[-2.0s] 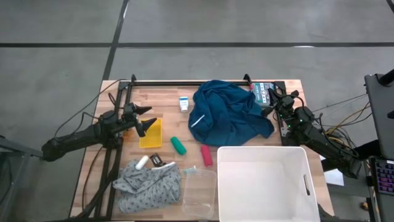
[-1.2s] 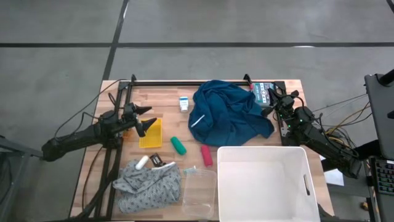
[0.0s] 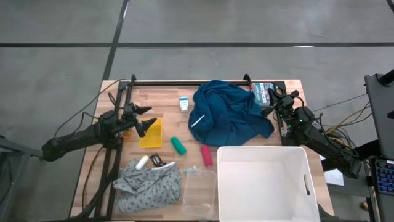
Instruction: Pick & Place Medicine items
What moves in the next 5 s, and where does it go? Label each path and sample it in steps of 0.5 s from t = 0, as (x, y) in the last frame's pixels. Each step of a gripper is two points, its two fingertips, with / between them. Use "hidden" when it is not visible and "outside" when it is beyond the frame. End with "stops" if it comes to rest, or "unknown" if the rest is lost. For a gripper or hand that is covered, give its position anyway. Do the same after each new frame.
robot's left gripper: (152, 108)/(157, 119) (152, 108)/(157, 119) (152, 108)/(157, 119) (152, 108)/(157, 119) (153, 110)/(157, 121) (153, 110)/(158, 122) (153, 110)/(157, 122) (150, 106)/(155, 121) (156, 102)/(161, 118) (171, 109)/(171, 127) (177, 117)/(175, 135)

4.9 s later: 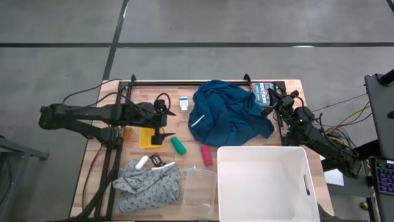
robot's left gripper: (176, 116)/(175, 134) (180, 124)/(178, 140) (183, 132)/(180, 147) (182, 136)/(178, 151) (181, 139)/(177, 153) (180, 139)/(176, 153) (179, 140)/(176, 152) (178, 142)/(176, 150) (178, 143)/(177, 149) (179, 141)/(178, 147) (175, 135)/(175, 142)

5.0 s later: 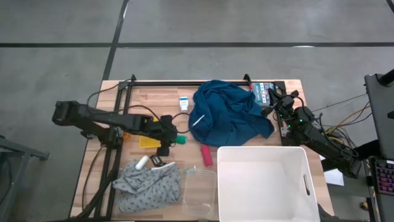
green bottle: (176, 139) (167, 134) (158, 129) (154, 128) (154, 128) stops
robot's left gripper: (175, 135)/(175, 142) (158, 127)/(159, 134) (151, 123)/(153, 129) (150, 122)/(153, 128) (149, 122)/(152, 127) (147, 126)/(150, 132) (152, 126)/(154, 131) (152, 126)/(155, 132) (151, 125)/(156, 133) (151, 126)/(156, 135) (155, 124)/(160, 134)

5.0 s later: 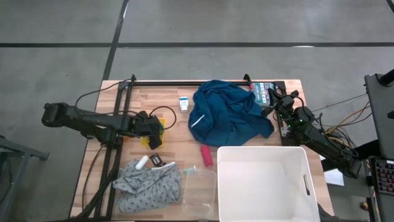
robot's left gripper: (155, 124)/(160, 134) (161, 122)/(165, 132) (174, 124)/(176, 136) (184, 132)/(181, 145) (192, 146)/(185, 157) (198, 152)/(190, 162) (207, 157)/(197, 165) (208, 155)/(198, 163) (212, 151)/(203, 159) stops

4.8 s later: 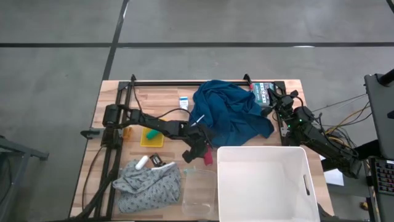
pink bottle: (207, 155) (207, 155) (207, 155) (207, 155) (207, 155) (207, 154) (206, 151) (204, 146) (196, 140) (189, 135) (177, 132)
robot's left gripper: (211, 148)/(203, 157) (208, 149)/(201, 157) (206, 148)/(199, 157) (205, 147)/(198, 156) (203, 149)/(199, 155) (203, 149)/(200, 154) (203, 146)/(200, 152) (200, 142)/(197, 148) (190, 137)/(189, 144) (182, 133)/(183, 139) (172, 131)/(174, 138)

